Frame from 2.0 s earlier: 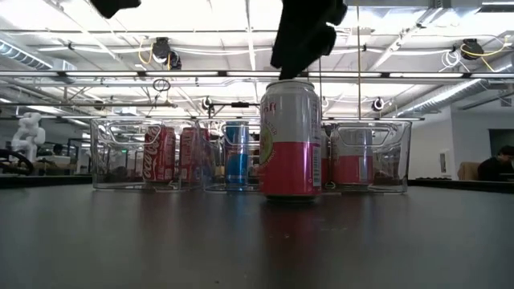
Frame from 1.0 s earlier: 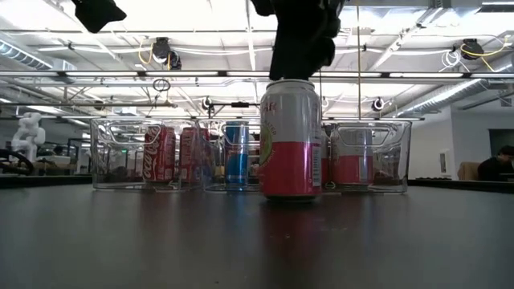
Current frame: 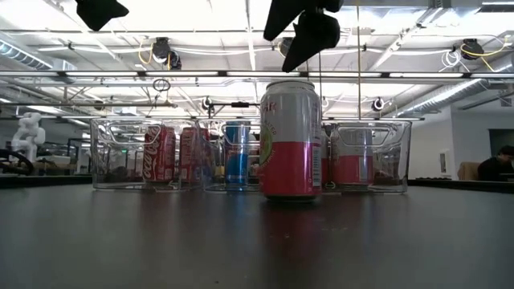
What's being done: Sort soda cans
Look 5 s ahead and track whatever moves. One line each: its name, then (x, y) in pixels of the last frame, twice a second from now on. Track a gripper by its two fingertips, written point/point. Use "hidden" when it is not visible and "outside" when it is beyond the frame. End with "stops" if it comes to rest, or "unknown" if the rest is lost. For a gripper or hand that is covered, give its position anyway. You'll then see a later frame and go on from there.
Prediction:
pink and white soda can: (291, 140) (291, 140) (291, 140) (292, 108) (294, 53) (326, 83) (322, 123) (320, 141) (320, 153) stops
left gripper: (100, 0)/(128, 11) (100, 0)/(129, 12) (101, 0)/(130, 13) (100, 4)/(130, 26) (98, 10)/(129, 48) (103, 21)/(131, 59) (103, 19)/(132, 58) (103, 18)/(132, 57) (103, 16)/(132, 56) (104, 14)/(131, 58) (106, 11)/(130, 60)
right gripper: (266, 40)/(284, 71) (272, 71)/(288, 91) (277, 101)/(292, 111) (283, 81)/(299, 92) (288, 26)/(308, 47) (315, 68)/(339, 71) (307, 112)/(336, 109) (306, 130)/(335, 128) (306, 140)/(336, 142) (308, 109)/(333, 119) (310, 64)/(329, 84)

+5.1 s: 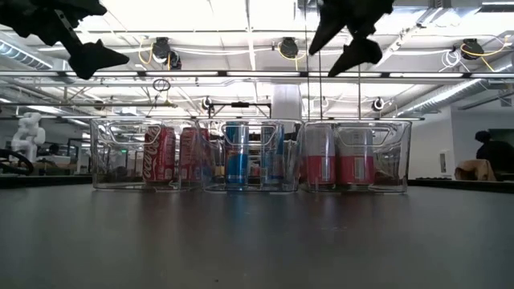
left gripper: (107, 10)/(129, 60) (113, 6)/(137, 50) (119, 1)/(145, 40) (84, 0)/(107, 27) (28, 0)/(43, 8) outside outside outside outside outside (103, 43)/(118, 43)
right gripper: (311, 55)/(328, 77) (332, 74)/(349, 98) (352, 94)/(369, 119) (356, 90)/(370, 120) (354, 83)/(367, 115) (353, 81)/(365, 114) (353, 80)/(364, 113) (353, 80)/(364, 113) (353, 80)/(364, 113) (353, 80)/(363, 113) (349, 76)/(361, 110)

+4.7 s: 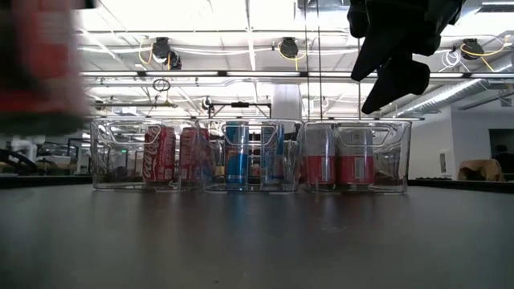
red and black soda can: (34, 56) (163, 43) (158, 87) (150, 127) (145, 152) stops
left gripper: (0, 56)/(60, 44) (171, 34)/(157, 42) (160, 95)/(157, 93) (148, 137)/(151, 134) (142, 163)/(148, 159) (143, 164)/(150, 161) (142, 164)/(152, 161) (139, 118)/(150, 113) (116, 52)/(133, 35) (55, 11)/(80, 0) outside
right gripper: (353, 80)/(363, 112) (346, 73)/(359, 109) (341, 71)/(361, 110) (339, 70)/(362, 110) (337, 70)/(362, 111) (337, 70)/(362, 111) (337, 70)/(362, 111) (338, 70)/(362, 110) (340, 70)/(361, 110) stops

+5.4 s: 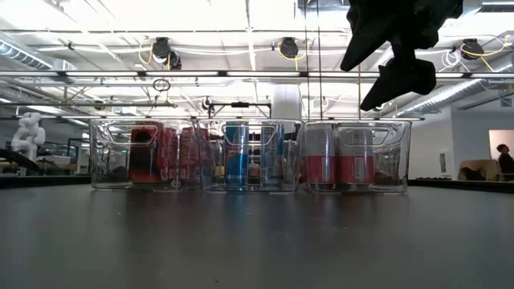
red and black soda can: hidden hidden hidden hidden hidden hidden (161, 37) (185, 47) (189, 78) (186, 113) (184, 141)
left gripper: outside outside outside outside outside outside (175, 24)/(143, 32) (196, 36)/(174, 42) (198, 68)/(181, 73) (194, 105)/(179, 107) (191, 135)/(179, 135)
right gripper: (342, 69)/(362, 109) (338, 67)/(365, 110) (339, 68)/(364, 110) (340, 68)/(364, 110) (340, 68)/(364, 110) (341, 68)/(363, 109) (345, 70)/(359, 108) (347, 72)/(359, 108) (342, 74)/(359, 110) (334, 76)/(358, 111) (328, 77)/(356, 112)

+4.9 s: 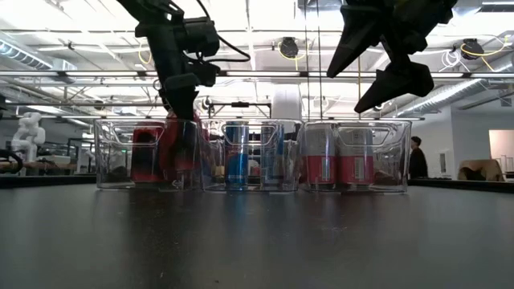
red and black soda can: (184, 141) (186, 140) (184, 152) stops
left gripper: (190, 135)/(178, 135) (193, 134)/(180, 134) (191, 146)/(179, 144) (190, 133)/(177, 128) (134, 60)/(142, 48) (101, 15)/(120, 0) outside outside outside outside outside
right gripper: (328, 77)/(357, 112) (328, 76)/(356, 112) (328, 76)/(356, 112) (329, 76)/(356, 111) (331, 76)/(356, 111) (333, 75)/(355, 111) (332, 75)/(356, 111) (329, 74)/(359, 112) (329, 69)/(363, 110) (331, 65)/(365, 108) (332, 65)/(364, 108)

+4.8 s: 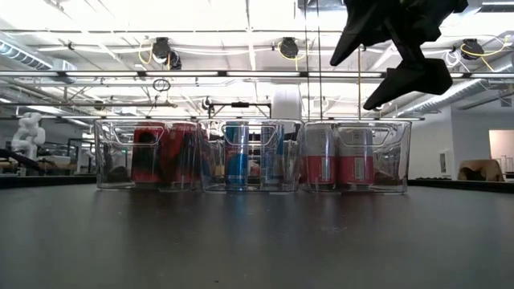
slim blue and silver can: hidden hidden hidden (96, 51) (219, 34) (233, 94) (240, 133) (236, 139) (233, 146) (235, 149) (237, 152)
left gripper: outside outside outside (87, 22)/(68, 34) (220, 11)/(201, 27) (234, 76)/(221, 82) (241, 118)/(232, 118) (239, 125)/(230, 124) (236, 132)/(227, 130) stops
right gripper: (332, 65)/(365, 108) (334, 66)/(363, 108) (337, 66)/(361, 107) (346, 66)/(361, 107) (340, 67)/(361, 107) (332, 67)/(360, 107) stops

